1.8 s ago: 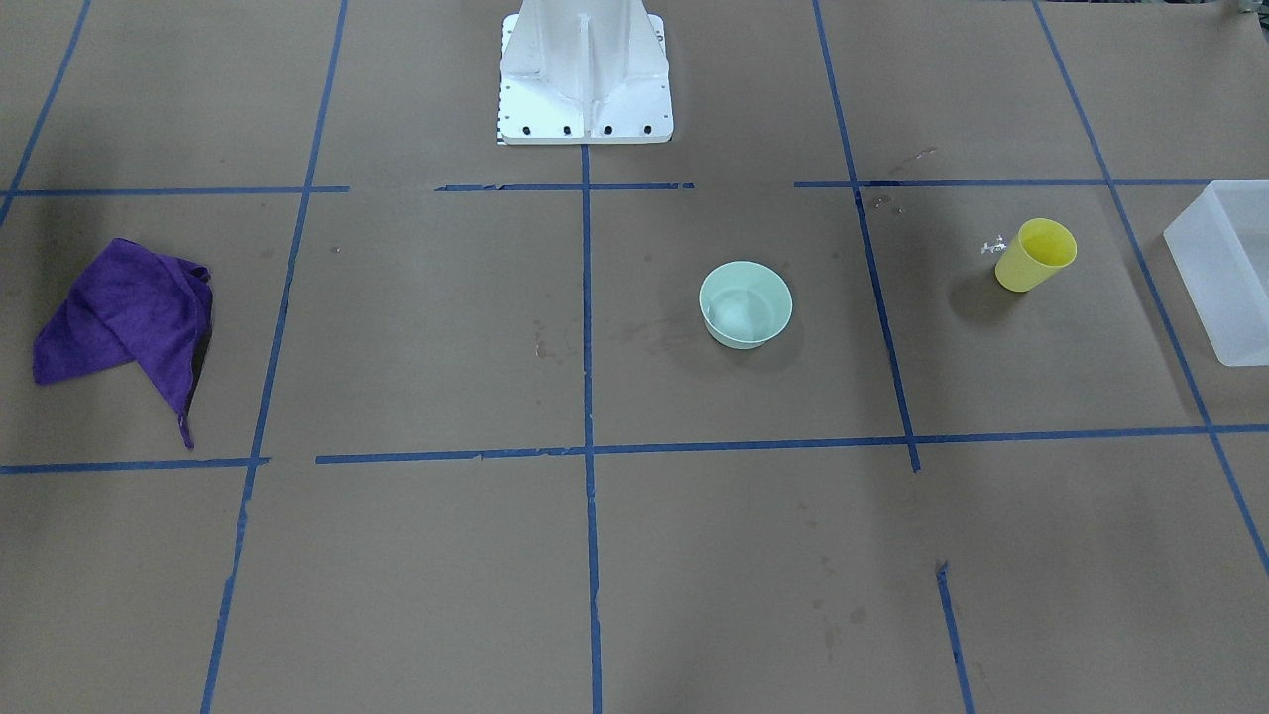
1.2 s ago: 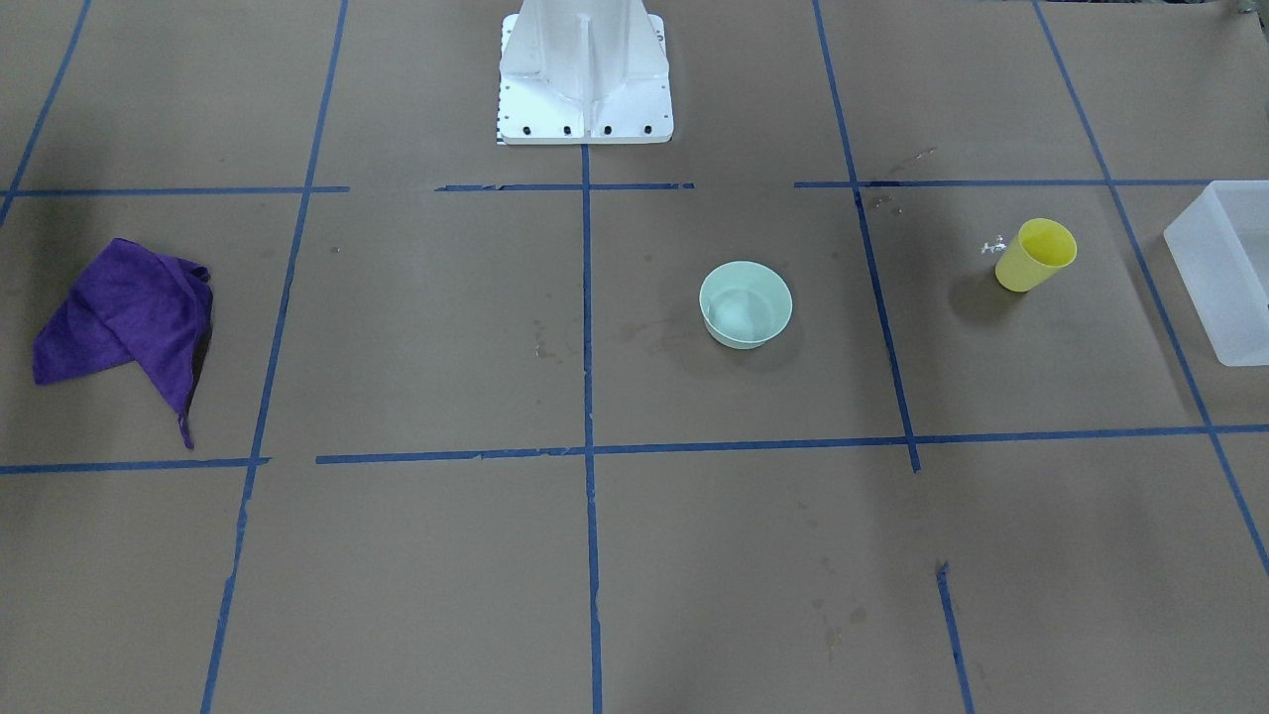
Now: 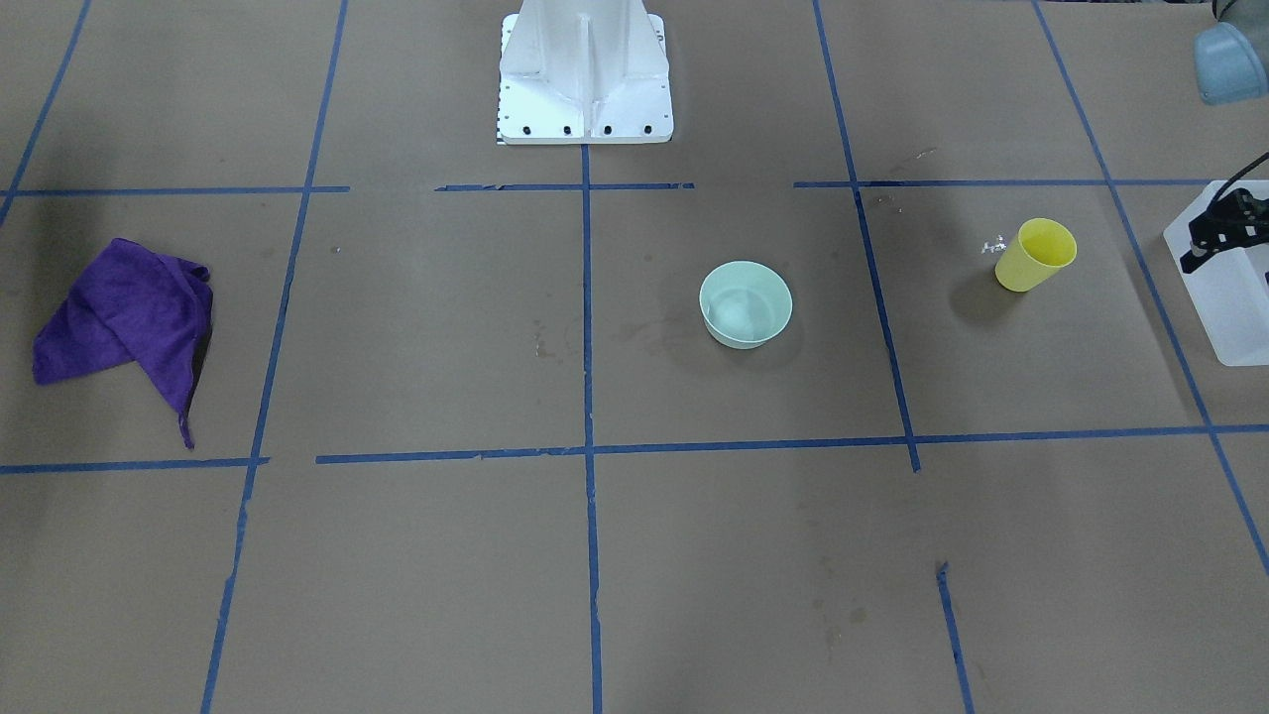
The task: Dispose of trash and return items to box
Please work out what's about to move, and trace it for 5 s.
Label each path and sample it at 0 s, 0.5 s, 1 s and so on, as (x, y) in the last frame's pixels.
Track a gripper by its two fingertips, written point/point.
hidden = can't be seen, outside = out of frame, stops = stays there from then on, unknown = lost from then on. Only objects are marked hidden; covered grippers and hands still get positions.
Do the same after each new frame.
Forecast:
yellow cup: (1035, 256) (1035, 256) (1035, 256) (1035, 254) (1046, 252) (1117, 255) hidden hidden hidden hidden (1267, 282)
robot's left gripper: (1236, 266)/(1162, 253) (1126, 243)/(1065, 233) (1106, 245)/(1047, 238) (1092, 252)/(1047, 247) (1059, 254)/(1054, 254) (1102, 255)/(1099, 255) outside outside outside outside outside

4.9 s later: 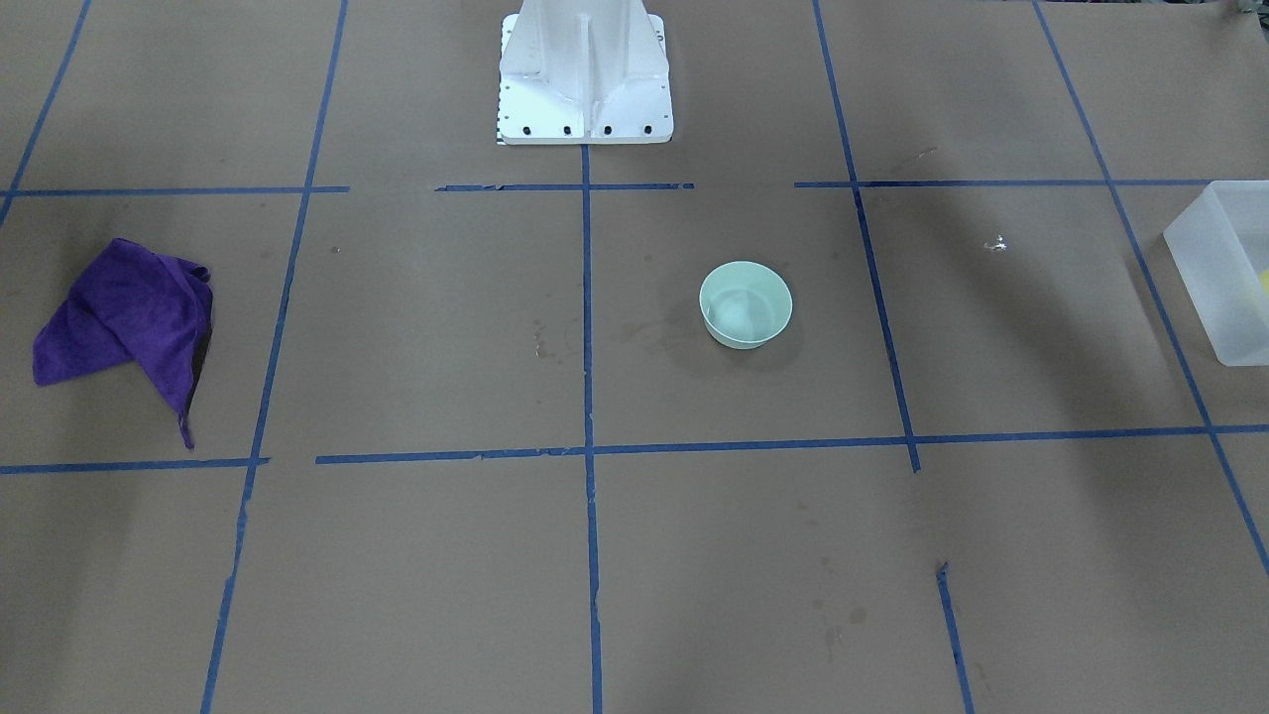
purple cloth: (133, 323) (133, 323) (133, 323) (133, 323) (133, 323) (133, 323) (133, 323) (131, 325) (126, 329) (93, 329) (32, 323)
robot's left gripper: outside outside outside outside/(1267, 294) (1226, 306)/(1167, 299) (1138, 300)/(1081, 294) (1089, 302)/(1034, 296) (1073, 302)/(1017, 296) (1047, 303)/(992, 297) (952, 298)/(898, 295) (882, 287)/(830, 287)
robot's right gripper: outside outside outside (46, 344)/outside (124, 322)/(38, 337) (173, 299)/(94, 318) (183, 286)/(111, 305) (164, 287)/(132, 295) (147, 290)/(145, 290) (66, 292)/(64, 293) outside

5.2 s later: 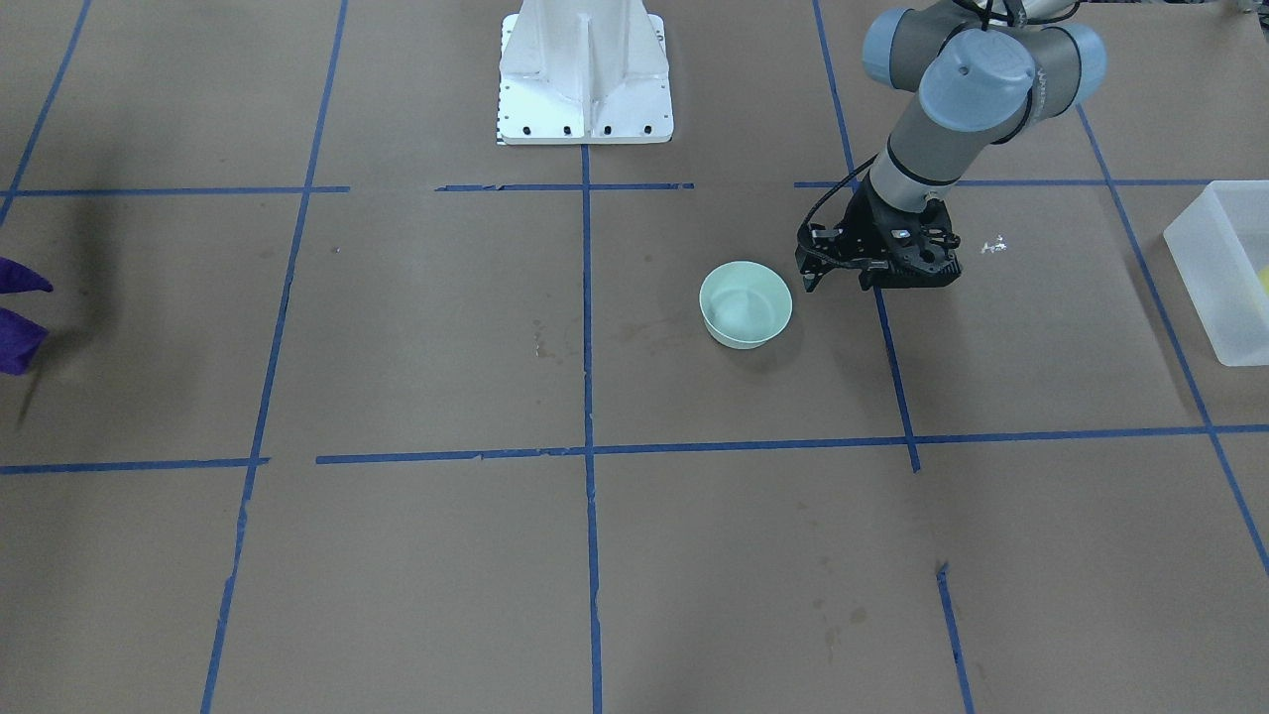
pale green bowl: (746, 303) (746, 303) (746, 303) (746, 303) (746, 303) (745, 303) (742, 301) (780, 305) (878, 317) (928, 323) hidden
robot's left gripper: (860, 286)/(809, 287) (843, 296)/(791, 299) (837, 302)/(786, 304) (830, 305)/(779, 308) (816, 304)/(767, 306) (800, 301)/(766, 303) (783, 303)/(781, 303) (788, 298)/(786, 298) (882, 318)/(880, 318) (1084, 322)/(1081, 321) outside

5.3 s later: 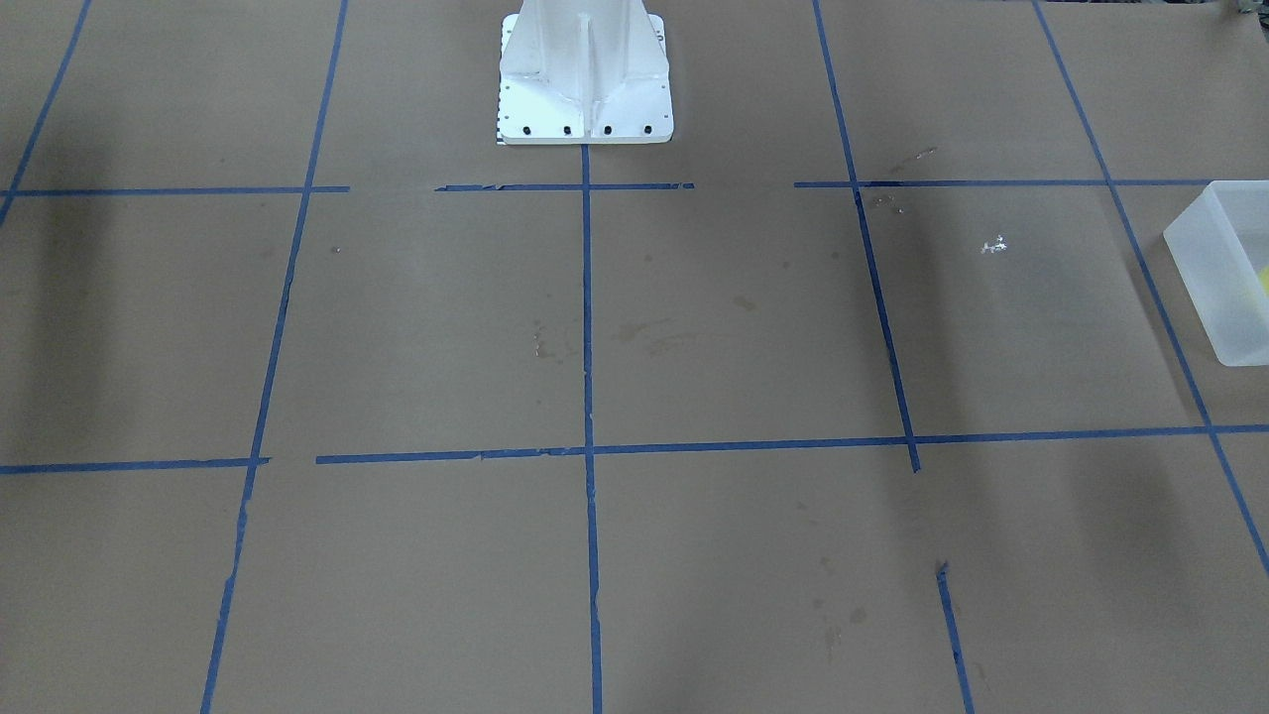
robot's left gripper: outside outside outside outside outside outside outside outside outside outside outside/(1206, 242)

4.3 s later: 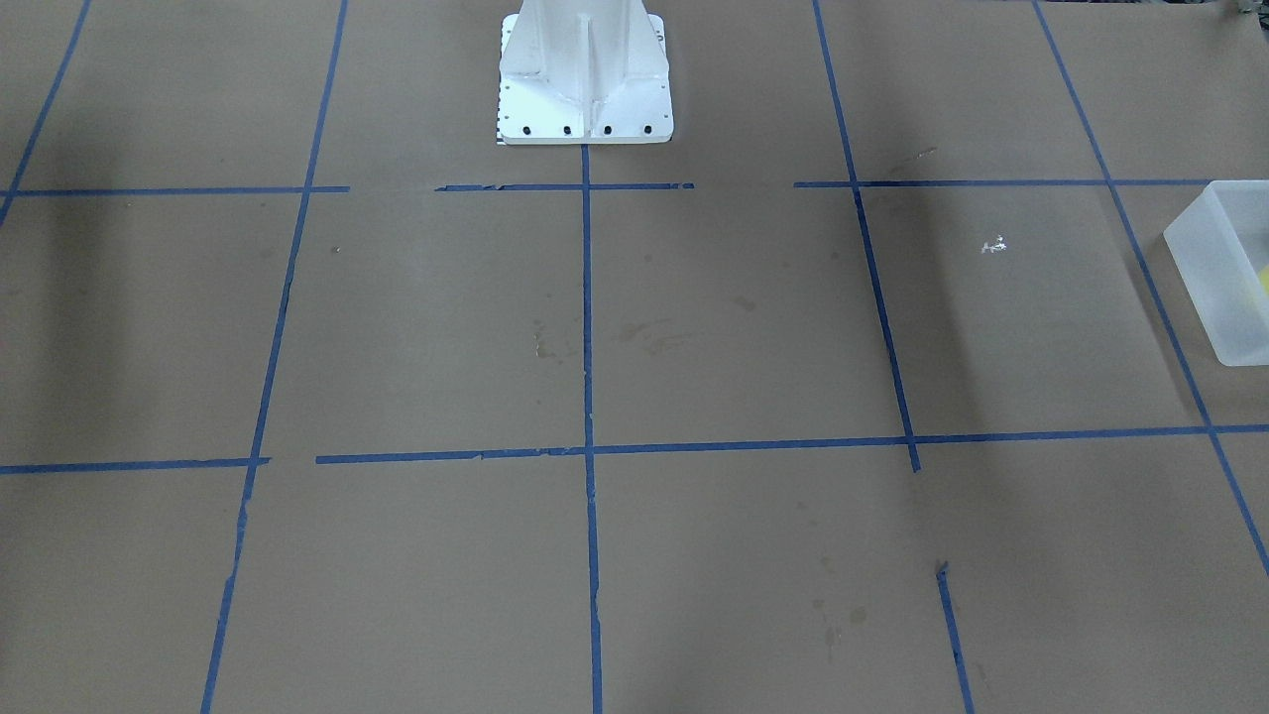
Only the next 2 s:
robot's left gripper: outside outside/(1243, 249) outside/(1212, 232) stops

